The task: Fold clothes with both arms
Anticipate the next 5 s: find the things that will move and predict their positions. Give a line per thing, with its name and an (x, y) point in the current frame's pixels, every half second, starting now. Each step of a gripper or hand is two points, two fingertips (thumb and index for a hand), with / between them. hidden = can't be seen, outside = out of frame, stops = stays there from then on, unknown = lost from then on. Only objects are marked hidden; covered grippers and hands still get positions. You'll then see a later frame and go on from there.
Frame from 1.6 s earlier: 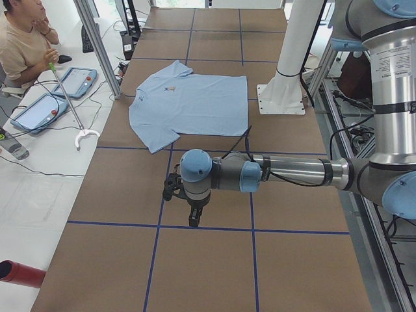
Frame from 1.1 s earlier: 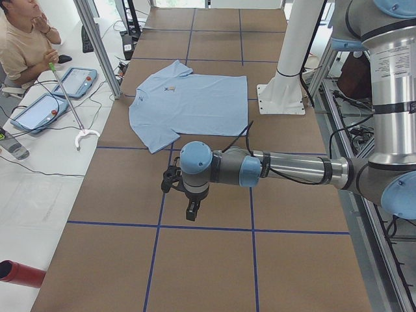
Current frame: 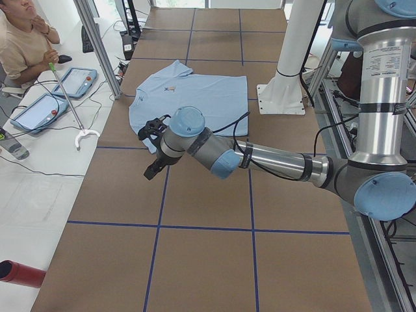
robot's right gripper: outside (186, 14)/(185, 8) (179, 43)/(180, 37) (180, 62)/(181, 57) (180, 65)/(180, 61) (179, 62)/(179, 62) (176, 62)/(176, 62) (171, 65)/(171, 65) (172, 76)/(172, 76) (172, 80)/(172, 80) (170, 82)/(170, 82)

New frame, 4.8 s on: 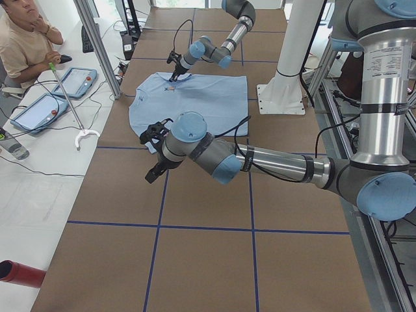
human hand on the left: (34, 25)/(32, 21) (33, 24)/(30, 20) (32, 24)/(29, 19) (31, 23)/(27, 18) (31, 24)/(27, 20) (32, 26)/(27, 22) (27, 26)/(22, 22) (20, 26)/(15, 22) (14, 25)/(8, 22) (8, 24)/(2, 21) (6, 24)/(1, 20)
robot's left gripper: (152, 179)/(169, 163) (152, 179)/(170, 164) (150, 174)/(167, 159) (143, 149)/(158, 133) (144, 134)/(153, 118) (147, 144)/(150, 135) (149, 151)/(150, 143) (150, 154)/(151, 146) (151, 154)/(153, 146) (152, 153)/(153, 147) (153, 150)/(153, 149)
robot's right gripper: (171, 82)/(171, 82) (170, 83)/(170, 82) (162, 80)/(165, 73) (157, 55)/(160, 47) (158, 24)/(159, 17) (166, 11)/(166, 6) stops

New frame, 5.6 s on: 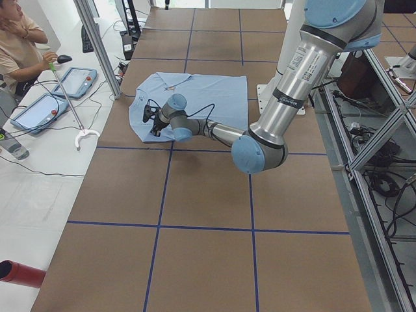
human hand on the left: (6, 24)/(1, 21) (9, 23)/(4, 19) (11, 24)/(5, 19) (12, 24)/(7, 20) (16, 26)/(12, 22) (32, 34)/(32, 30) (40, 40)/(40, 39) (48, 46)/(48, 49) (54, 51)/(54, 55) outside outside
human hand on the right: (51, 52)/(56, 55) (51, 52)/(56, 55) (51, 52)/(56, 55) (51, 52)/(56, 55) (51, 52)/(56, 55) (51, 52)/(57, 55) (53, 51)/(58, 52) (55, 50)/(59, 48) (55, 49)/(59, 47) (52, 50)/(57, 50) (51, 50)/(56, 52)
robot's left gripper: (152, 133)/(153, 132) (163, 114)/(163, 114) (166, 114)/(166, 114) (168, 115)/(169, 104) (179, 111)/(182, 98) (196, 102)/(196, 87) (219, 120)/(218, 105) (239, 134)/(237, 123) (246, 137)/(243, 128) stops
robot's right gripper: (167, 11)/(167, 5) (167, 11)/(167, 5) (168, 11)/(168, 6) (171, 15)/(170, 9) (184, 36)/(185, 30) (210, 54)/(213, 50) (234, 63)/(237, 60) (238, 66)/(242, 62) stops

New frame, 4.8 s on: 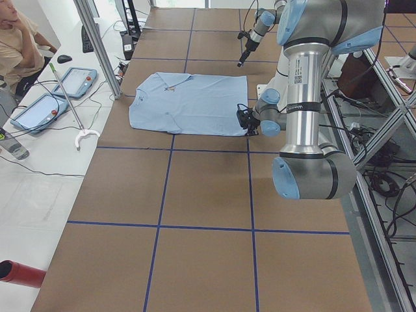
light blue T-shirt: (189, 105) (189, 105) (189, 105) (189, 105) (189, 105) (189, 105) (189, 105) (189, 105) (189, 104) (189, 103) (199, 99)
human hand on the left: outside outside (8, 25)/(12, 18) outside outside outside outside (6, 21)/(11, 14) (4, 22)/(9, 14) (1, 24)/(3, 17) (1, 23)/(4, 16)
robot's left gripper: (246, 135)/(244, 129) (245, 133)/(245, 132) (245, 131)/(245, 131) (245, 130)/(245, 130) (245, 130)/(245, 130) (245, 130)/(245, 130) (245, 130)/(245, 130) (245, 130)/(245, 129) (245, 130)/(245, 129) (245, 123)/(245, 123) (258, 91)/(258, 91)
robot's right gripper: (238, 67)/(242, 64) (238, 69)/(242, 66) (239, 71)/(242, 69) (239, 77)/(243, 74) (241, 78)/(244, 75) (243, 79)/(246, 76) (244, 79)/(246, 77) (244, 79)/(246, 77) (245, 79)/(245, 78) (243, 74)/(244, 74) (250, 53)/(250, 53)

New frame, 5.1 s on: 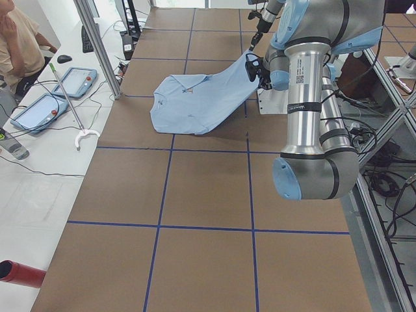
light blue T-shirt: (201, 99) (197, 101) (193, 104) (190, 106) stops
robot's left gripper: (259, 87)/(259, 87) (244, 78)/(244, 78) (208, 85)/(208, 85) (184, 95)/(184, 95) (169, 111)/(169, 111) (161, 122)/(161, 122) (162, 127)/(162, 126) (163, 125)/(164, 121) (181, 125)/(185, 112) (203, 132)/(205, 119) (207, 134)/(207, 125)
robot's right gripper: (250, 51)/(251, 51) (241, 46)/(241, 46) (218, 43)/(219, 43) (195, 48)/(195, 47) (180, 60)/(180, 59) (176, 68)/(176, 68) (176, 70)/(176, 69) (176, 72)/(178, 70) (174, 72)/(179, 66) stops

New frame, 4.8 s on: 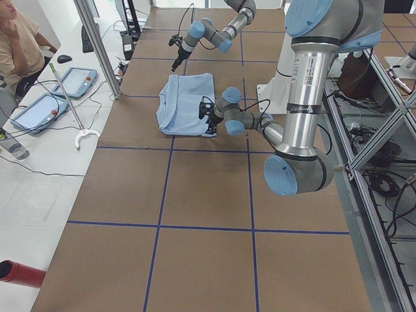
light blue T-shirt: (187, 106) (187, 106) (187, 106) (187, 108) (186, 110) (178, 115) (169, 121) (164, 124) stops
robot's left gripper: (207, 133)/(207, 124) (208, 135)/(209, 126) (211, 134)/(211, 128) (212, 132)/(212, 131) (205, 139)/(205, 139) (166, 149)/(166, 149) (131, 149)/(131, 149) (127, 148)/(132, 142) (131, 144)/(140, 132) stops
robot's right gripper: (173, 72)/(179, 65) (173, 72)/(179, 65) (174, 72)/(180, 65) (174, 72)/(180, 65) (174, 72)/(180, 65) (174, 72)/(180, 65) (174, 72)/(180, 65) (173, 74)/(180, 68) (168, 89)/(175, 82) (169, 100)/(174, 93) (170, 102)/(174, 95)

